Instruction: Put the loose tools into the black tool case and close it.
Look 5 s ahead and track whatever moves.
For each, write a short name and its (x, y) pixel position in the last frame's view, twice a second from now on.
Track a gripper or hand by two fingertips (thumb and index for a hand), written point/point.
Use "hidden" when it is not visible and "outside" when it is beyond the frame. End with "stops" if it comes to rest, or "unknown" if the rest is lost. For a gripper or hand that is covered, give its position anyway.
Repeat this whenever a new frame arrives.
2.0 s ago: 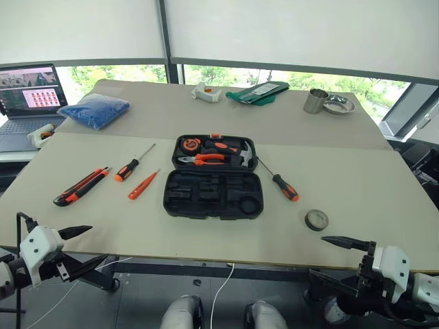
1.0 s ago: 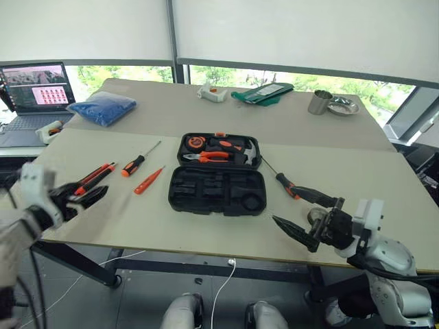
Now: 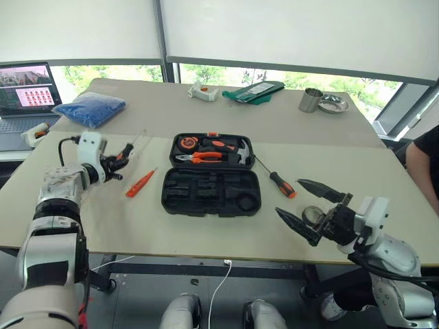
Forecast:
black and orange screwdriver: (128, 149) (166, 149) (201, 171) (200, 174) (199, 175) (203, 175) (203, 176) (202, 177) (202, 177) (199, 178) (199, 178)
left gripper: (123, 155)/(128, 160) (156, 153)/(159, 158) (189, 169)/(189, 174) (191, 171)/(190, 177) (202, 168)/(197, 175) (202, 171)/(200, 177) (197, 165)/(199, 177) (186, 152)/(194, 177) (163, 191)/(171, 221) (174, 186)/(181, 215) (173, 181)/(185, 208)
right gripper: (297, 180)/(275, 208) (296, 173)/(278, 200) (288, 167)/(274, 195) (287, 167)/(273, 196) (285, 176)/(273, 206) (287, 173)/(272, 199) (305, 180)/(286, 201) (337, 189)/(311, 206) (354, 204)/(325, 215) (293, 175)/(274, 189) (286, 180)/(277, 186)

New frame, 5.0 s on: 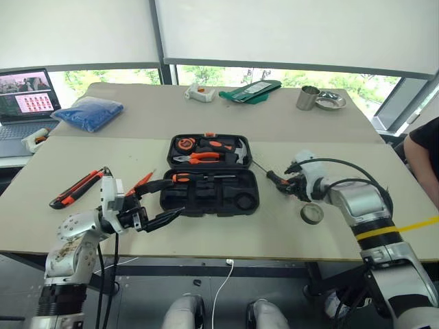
black and orange screwdriver: (274, 178) (273, 140) (219, 181) (218, 180) (217, 181) (215, 182) (215, 183) (216, 183) (218, 183) stops
roll of black tape: (313, 217) (307, 211) (307, 211) (307, 211) hidden hidden hidden (307, 211) stops
left gripper: (173, 181)/(185, 208) (166, 176)/(181, 199) (139, 182)/(160, 203) (140, 184)/(160, 205) (143, 182)/(163, 203) (145, 180)/(165, 201) (135, 188)/(155, 208) (108, 196)/(131, 212) (78, 196)/(105, 204) (97, 183)/(120, 189) (137, 180)/(147, 187)
right gripper: (286, 180)/(277, 186) (287, 148)/(278, 156) (233, 177)/(232, 184) (230, 176)/(230, 183) (221, 176)/(222, 181) (210, 175)/(211, 180) (209, 158)/(209, 166) (224, 145)/(219, 160) (269, 161)/(260, 189) (282, 160)/(270, 194) (279, 162)/(268, 196)

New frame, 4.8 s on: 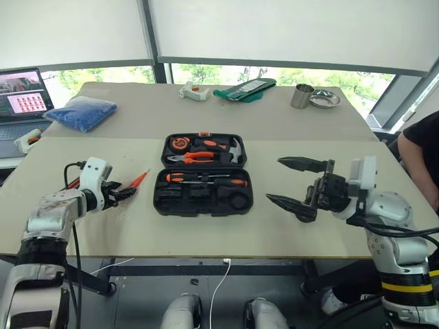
orange voltage tester pen: (134, 186) (170, 177) (192, 178) (189, 186) (185, 185) stops
left gripper: (122, 184)/(136, 190) (159, 174)/(164, 183) (182, 173)/(182, 184) (182, 180)/(182, 192) (180, 180)/(179, 191) (183, 178)/(182, 186) (189, 179)/(188, 184) (191, 184)/(191, 189) (193, 183)/(192, 188) (184, 179)/(185, 185) (159, 176)/(166, 184)
right gripper: (277, 160)/(265, 195) (281, 165)/(271, 199) (284, 171)/(274, 205) (284, 178)/(276, 212) (285, 179)/(276, 212) (284, 181)/(276, 214) (281, 182)/(274, 215) (280, 183)/(272, 214) (279, 186)/(273, 217) (274, 184)/(268, 215) (264, 172)/(257, 205)

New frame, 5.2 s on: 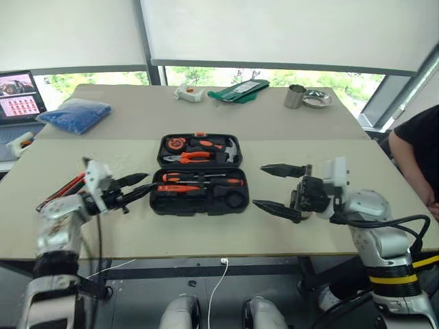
orange and black utility knife: (73, 187) (73, 187) (73, 187) (68, 189) (76, 192) (152, 187) (183, 193) (189, 197) (196, 202) (197, 203) (199, 204)
left gripper: (149, 174)/(158, 184) (19, 248)/(54, 247) (30, 186)/(62, 188) (72, 184)/(92, 186) (81, 184)/(90, 187) (156, 178)/(164, 191) (189, 180)/(191, 197) (200, 179)/(200, 200) (211, 179)/(208, 203) (199, 192)/(195, 201) (194, 196)/(191, 201)
right gripper: (260, 168)/(252, 201) (256, 173)/(246, 208) (263, 173)/(252, 208) (269, 178)/(255, 212) (271, 176)/(257, 210) (287, 183)/(276, 217) (291, 185)/(279, 219) (289, 185)/(277, 219) (287, 186)/(275, 219) (284, 187)/(272, 219) (283, 189)/(271, 220)

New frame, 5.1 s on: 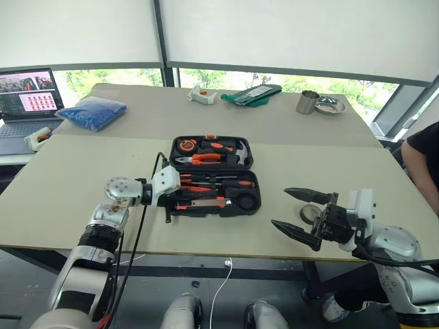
black tool case: (211, 178) (214, 181) (208, 180) (204, 180) (204, 180) (204, 180) (204, 180) (203, 180) (202, 180) (200, 180) (209, 188)
black and orange screwdriver: (202, 178) (204, 181) (199, 181) (195, 182) (194, 182) (194, 182) (194, 182) (194, 182) (192, 181) (190, 181) (198, 189)
black and orange screwdriver: (226, 184) (229, 187) (223, 186) (220, 186) (219, 186) (219, 186) (219, 186) (219, 186) (217, 186) (216, 186) (225, 195)
orange voltage tester pen: (191, 189) (194, 192) (189, 193) (185, 194) (185, 194) (185, 194) (185, 194) (184, 194) (182, 194) (180, 193) (187, 202)
orange and black utility knife: (199, 204) (202, 207) (197, 207) (194, 207) (193, 207) (193, 207) (193, 207) (193, 207) (191, 207) (189, 208) (197, 218)
roll of black tape: (311, 216) (311, 216) (308, 214) (304, 212) (306, 216) (296, 214) (244, 188) (244, 199) (241, 200) (237, 202) (246, 215)
left gripper: (194, 196)/(191, 201) (211, 197)/(206, 202) (180, 197)/(181, 211) (156, 197)/(163, 222) (173, 197)/(180, 228) (185, 201)/(190, 235) (178, 200)/(184, 233) (172, 201)/(179, 229) (167, 189)/(170, 207) (161, 177)/(161, 185) (169, 178)/(167, 182)
right gripper: (283, 190)/(271, 220) (287, 190)/(272, 218) (320, 197)/(299, 220) (351, 205)/(325, 224) (323, 206)/(308, 222) (293, 214)/(286, 221) (242, 190)/(235, 198) (242, 197)/(237, 205) (243, 186)/(240, 193) (244, 176)/(242, 180) (254, 180)/(254, 185)
human hand on the right: outside outside outside (437, 202)/(434, 209) (437, 202)/(435, 209) (438, 202)/(434, 208) (438, 203)/(435, 211) (437, 202)/(434, 211) (435, 200)/(432, 208) (434, 198)/(429, 206) (430, 196)/(427, 204)

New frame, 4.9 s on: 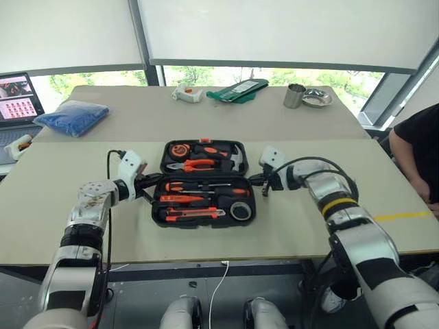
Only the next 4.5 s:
black tool case: (204, 185) (228, 200) (228, 202) (228, 202) (226, 202) (226, 191) (234, 204) (237, 214) (238, 215) (228, 202)
black and orange screwdriver: (193, 186) (217, 200) (217, 202) (217, 202) (215, 202) (214, 197) (220, 199) hidden hidden hidden
black and orange screwdriver: (220, 192) (245, 208) (245, 209) (245, 209) (243, 209) (242, 202) (247, 206) hidden hidden hidden
orange voltage tester pen: (183, 199) (204, 214) (205, 216) (205, 216) (203, 217) (204, 210) (208, 212) hidden hidden hidden
orange and black utility knife: (192, 215) (215, 231) (217, 234) (217, 234) (215, 234) (216, 224) (217, 228) hidden hidden hidden
roll of black tape: (241, 211) (267, 232) (269, 231) (269, 231) (268, 230) (268, 220) (271, 227) hidden hidden hidden
left gripper: (165, 175)/(163, 180) (185, 187)/(183, 192) (163, 193)/(172, 200) (189, 168)/(188, 172) (191, 172)/(190, 176) (181, 167)/(179, 172) (180, 181)/(183, 186) (156, 187)/(165, 199) (181, 176)/(182, 181) (179, 183)/(178, 188)
right gripper: (250, 178)/(249, 182) (271, 191)/(272, 196) (284, 180)/(278, 190) (265, 174)/(262, 179) (264, 175)/(261, 180) (265, 168)/(263, 172) (288, 184)/(280, 190) (311, 193)/(300, 208) (288, 236)/(283, 242) (264, 219)/(261, 222)
human hand on the right: (430, 196)/(427, 204) outside (398, 164)/(392, 160) (404, 173)/(398, 169) (427, 180)/(420, 175) (420, 186)/(412, 184) (424, 190)/(415, 188) (426, 192)/(416, 190) (419, 186)/(410, 183) (407, 182)/(397, 177)

